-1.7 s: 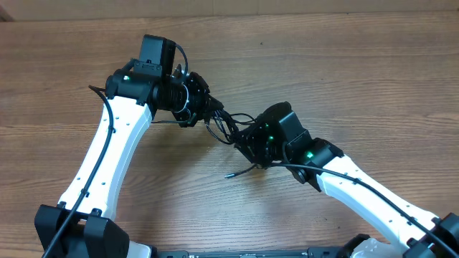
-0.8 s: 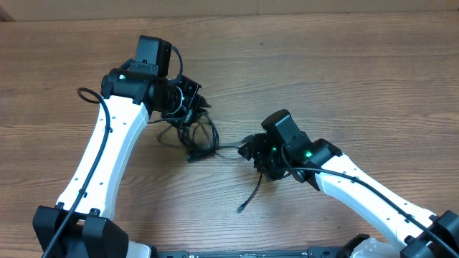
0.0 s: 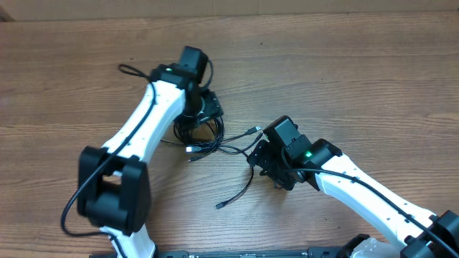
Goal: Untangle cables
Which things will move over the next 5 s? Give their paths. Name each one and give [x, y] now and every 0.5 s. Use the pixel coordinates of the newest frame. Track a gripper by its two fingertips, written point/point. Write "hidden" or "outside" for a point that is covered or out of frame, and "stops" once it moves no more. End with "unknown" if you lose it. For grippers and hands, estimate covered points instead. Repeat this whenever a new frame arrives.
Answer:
black cable: [198, 130] [194, 123] [190, 116] [178, 115] [178, 118] [177, 121] [175, 125] [167, 130] [176, 126] [199, 121] [208, 122]
black USB cable: [208, 132] [204, 126] [201, 120] [192, 115] [192, 120] [191, 122] [189, 126] [180, 131] [188, 125] [209, 117] [215, 119]
black cable with silver plugs: [218, 149] [213, 143] [209, 136] [199, 129] [199, 133] [197, 136] [195, 141] [189, 146] [196, 140] [213, 134] [221, 138]
robot's left gripper: [196, 126]/[218, 115] [222, 127]/[224, 126] [210, 102]/[210, 102] [196, 89]/[196, 89] [197, 93]/[198, 93] [201, 99]/[201, 99] [195, 104]/[195, 104] [185, 111]/[185, 110] [176, 109]/[177, 107] [194, 112]/[195, 110] [183, 132]/[197, 111]
robot's right gripper: [250, 160]/[273, 176] [251, 158]/[275, 175] [250, 157]/[277, 177] [250, 157]/[277, 177] [250, 157]/[277, 177] [241, 143]/[266, 162] [229, 139]/[253, 158] [224, 145]/[246, 161] [204, 146]/[217, 150] [228, 158]/[232, 159] [234, 155]/[262, 166]

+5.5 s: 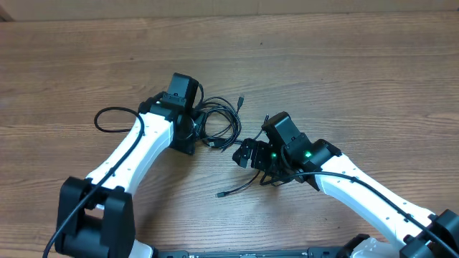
black cable: [217, 123] [212, 114] [207, 106] [214, 117] [222, 124] [224, 129] [218, 118] [198, 74] [200, 58] [188, 83] [163, 109]
black USB cable: [222, 122] [217, 116] [212, 111] [218, 123] [226, 128] [227, 134] [221, 131] [198, 91] [195, 75] [184, 99] [168, 122]
black cable with silver plugs: [229, 141] [223, 136] [216, 130] [223, 139] [231, 142] [233, 144] [226, 141] [201, 98] [203, 76] [195, 98] [177, 122]
robot's left gripper: [191, 145]/[200, 124] [199, 143]/[199, 143] [192, 109]/[192, 108] [192, 123]/[192, 123] [217, 117]/[217, 117] [219, 117]/[219, 116] [218, 77]/[218, 77] [174, 23]/[174, 22] [201, 36]/[201, 36] [198, 34]/[198, 34] [162, 70]/[162, 70]
robot's right gripper: [236, 157]/[265, 168] [237, 158]/[266, 169] [234, 154]/[263, 165] [234, 154]/[263, 165] [232, 139]/[252, 163] [233, 133]/[241, 166] [230, 139]/[236, 170] [259, 170]/[273, 191] [220, 136]/[240, 159] [230, 146]/[251, 170] [249, 158]/[274, 179]

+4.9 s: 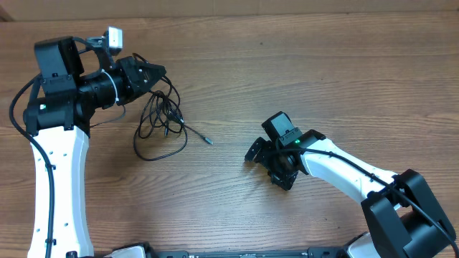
black cable: [159, 109] [179, 109] [199, 108] [212, 108] [215, 107] [207, 104] [193, 101] [198, 105] [205, 107] [176, 100] [100, 102]
black USB cable: [161, 123] [193, 117] [225, 111] [244, 108] [244, 108] [238, 108] [230, 108] [232, 116] [241, 127] [257, 126] [283, 128]
black cable with silver plugs: [170, 123] [206, 115] [241, 107] [263, 102] [263, 102] [260, 102] [252, 108] [252, 127] [258, 146] [261, 146] [267, 139]
robot's left gripper: [164, 70]/[164, 70] [228, 44]/[231, 42] [215, 92]/[244, 78] [174, 105]/[201, 84] [187, 84]/[202, 70] [215, 90]/[215, 90] [189, 68]/[190, 68] [206, 87]/[206, 87] [216, 92]/[216, 92] [158, 70]/[159, 70] [92, 77]/[92, 77]
robot's right gripper: [249, 158]/[274, 179] [249, 159]/[275, 179] [249, 160]/[275, 180] [250, 160]/[276, 180] [250, 160]/[276, 179] [253, 164]/[280, 182] [249, 150]/[278, 163] [226, 123]/[252, 110] [227, 136]/[241, 127] [297, 133]/[297, 133] [319, 131]/[320, 131]

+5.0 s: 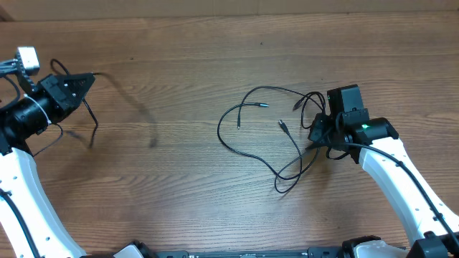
black cable: [100, 102] [68, 153] [34, 192] [18, 179] [30, 168] [32, 173] stops
robot's left gripper: [92, 77]/[92, 77] [36, 89]/[36, 89] outside outside [30, 185]/[27, 168] [27, 179]/[16, 143] [36, 133]/[41, 91] [102, 122]/[129, 95] [194, 107]/[228, 125] [271, 143]/[294, 169] [275, 165]/[275, 165]
robot's right gripper: [319, 131]/[320, 131] [300, 130]/[326, 140] [297, 130]/[329, 143] [297, 130]/[329, 143] [297, 130]/[329, 143] [297, 130]/[329, 143] [297, 129]/[329, 141] [297, 122]/[329, 135] [324, 100]/[365, 116] [354, 112]/[398, 131] [355, 116]/[399, 135]

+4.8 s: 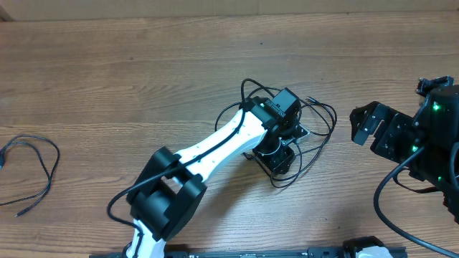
black USB cable: [288, 133] [272, 107] [249, 59] [232, 21] [118, 38] [49, 50] [47, 59] [55, 78] stops
black cable with silver plugs: [273, 138] [262, 123] [234, 110] [240, 113] [243, 114] stops
robot's left gripper: [275, 161]/[286, 172] [255, 91]/[256, 91] outside outside outside outside outside [32, 119]/[44, 90] [97, 61]/[114, 28] [160, 79]/[188, 53] [174, 83]/[205, 64]
robot's right gripper: [356, 116]/[400, 134] [344, 111]/[386, 129] [291, 88]/[320, 110] [279, 82]/[305, 109] [274, 85]/[303, 107] [275, 84]/[305, 107] [275, 84]/[305, 107] [275, 84]/[305, 107] [275, 84]/[304, 107] [275, 84]/[304, 107] [288, 109]/[318, 127]

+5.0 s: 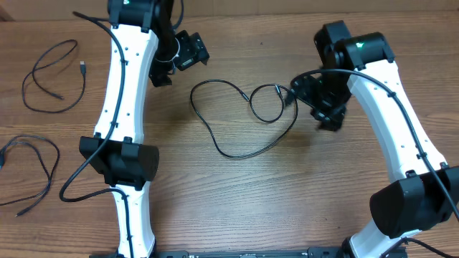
robot's left gripper: [174, 83]/[205, 64] [226, 93]/[262, 73] [266, 126]/[283, 94] [285, 137]/[293, 106] [274, 137]/[281, 108] [209, 92]/[238, 72] [171, 71]/[215, 52] [159, 108]/[200, 84] [247, 135]/[255, 102] [273, 139]/[276, 108] [257, 131]/[265, 113]
robot's right gripper: [288, 109]/[318, 127] [365, 135]/[402, 163] [374, 144]/[411, 171] [366, 144]/[404, 172] [361, 139]/[399, 167] [360, 138]/[398, 166] [358, 139]/[396, 166] [353, 134]/[391, 162] [350, 134]/[388, 161] [335, 126]/[372, 152] [332, 127]/[369, 153]

